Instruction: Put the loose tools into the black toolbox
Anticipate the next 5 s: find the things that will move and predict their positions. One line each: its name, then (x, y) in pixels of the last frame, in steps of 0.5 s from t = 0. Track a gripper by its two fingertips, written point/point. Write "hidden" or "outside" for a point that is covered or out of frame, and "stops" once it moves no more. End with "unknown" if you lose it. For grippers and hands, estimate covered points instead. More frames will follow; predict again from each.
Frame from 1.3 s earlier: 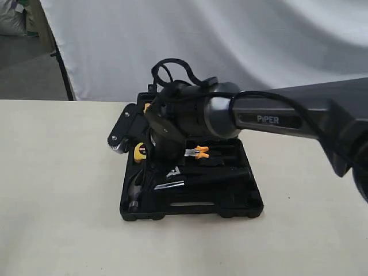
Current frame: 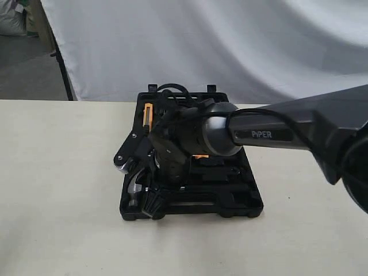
robot's right gripper: (170, 187)/(170, 186) (151, 170)/(151, 170) (145, 184)/(145, 184) (145, 167)/(145, 167) (177, 183)/(177, 183) (178, 186)/(178, 186) (180, 184)/(180, 184) (183, 168)/(183, 168) (213, 107)/(213, 107) (235, 127)/(235, 127) (270, 172)/(270, 172)

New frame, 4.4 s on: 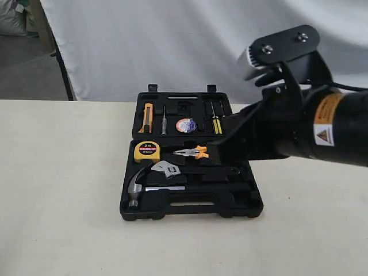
robot's right gripper: (230, 121)/(230, 121) (264, 165)/(264, 165) (277, 192)/(277, 192) (313, 172)/(313, 172) outside outside outside outside stops

